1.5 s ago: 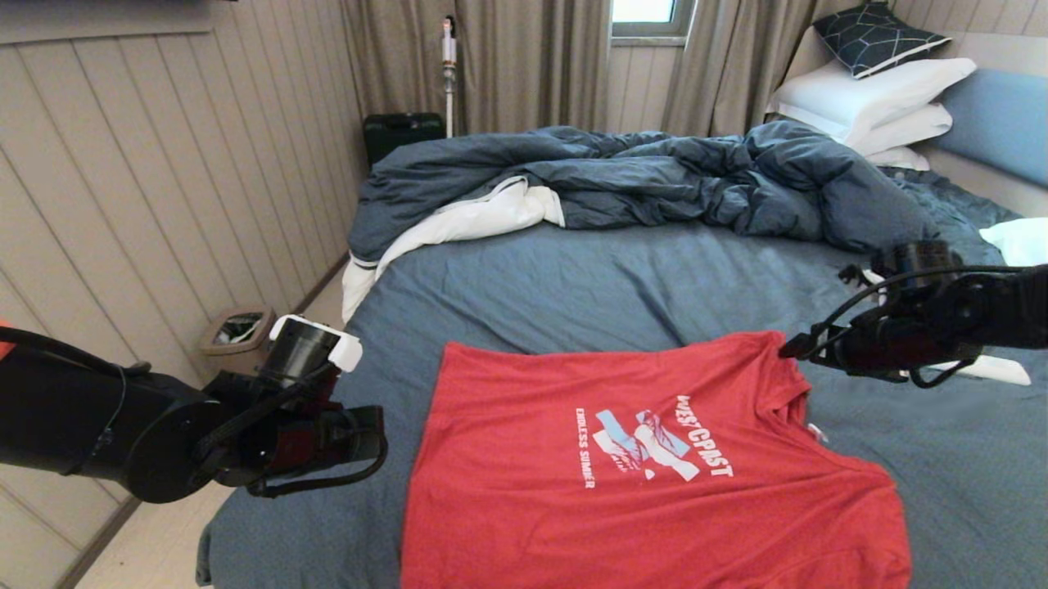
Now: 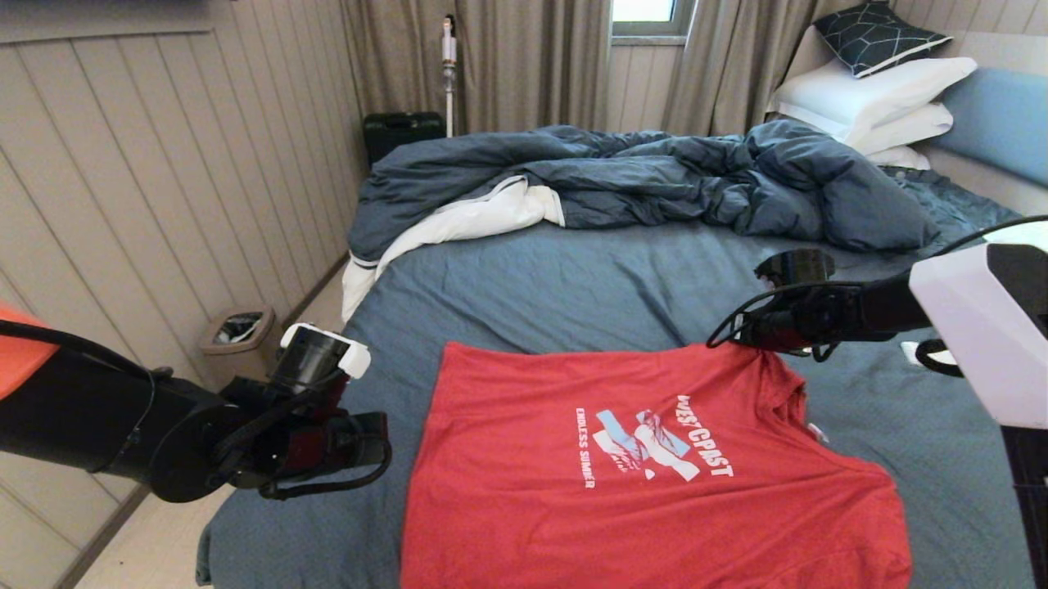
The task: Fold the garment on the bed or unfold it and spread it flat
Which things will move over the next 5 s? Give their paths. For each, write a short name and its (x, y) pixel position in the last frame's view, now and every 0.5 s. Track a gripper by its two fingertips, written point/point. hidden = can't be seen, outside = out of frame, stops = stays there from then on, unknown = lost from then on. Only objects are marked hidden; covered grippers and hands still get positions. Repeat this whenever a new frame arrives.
robot's left gripper: (360, 450)/(362, 449) (360, 450)/(362, 449) (361, 449)/(363, 448) (362, 450)/(363, 450) (362, 449)/(363, 449) (361, 449)/(363, 449) (361, 448)/(363, 448) (360, 445)/(362, 445) (314, 423)/(316, 423) (161, 537)/(164, 537) outside
robot's right gripper: (739, 340)/(756, 343) (732, 326)/(734, 327) (724, 274)/(726, 275) (736, 296)/(738, 296) (736, 308)/(738, 308) (739, 310)/(741, 311) (731, 324)/(749, 325) (725, 321)/(773, 324) (780, 319)/(820, 322) (935, 443)/(938, 443) outside

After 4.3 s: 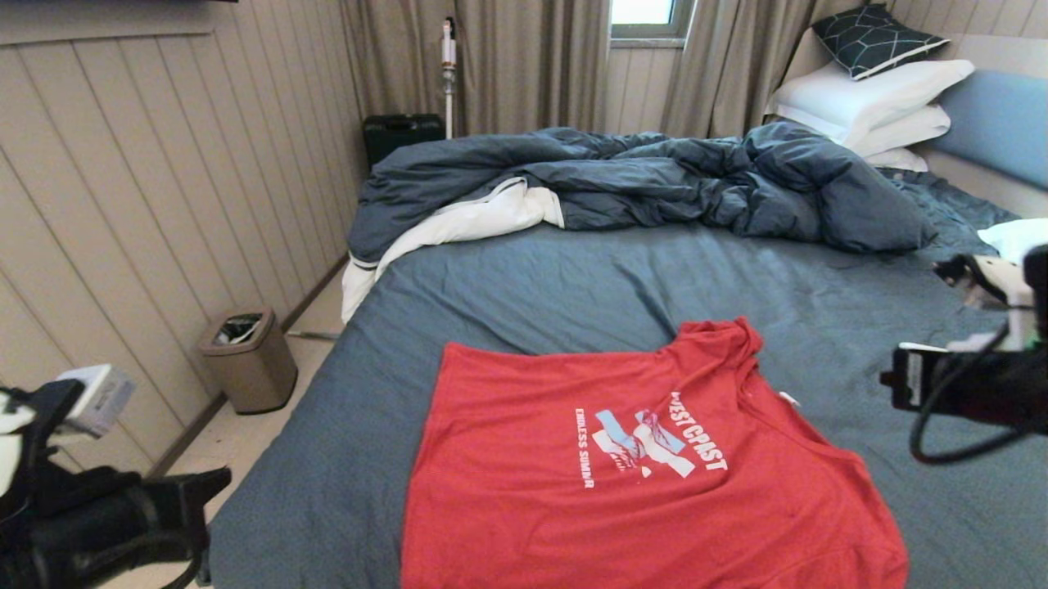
robot's left gripper: (219, 483)/(221, 483) outside outside outside outside outside stops
robot's right gripper: (880, 382)/(883, 383) (1012, 587)/(1016, 587) outside outside outside outside outside outside outside outside outside

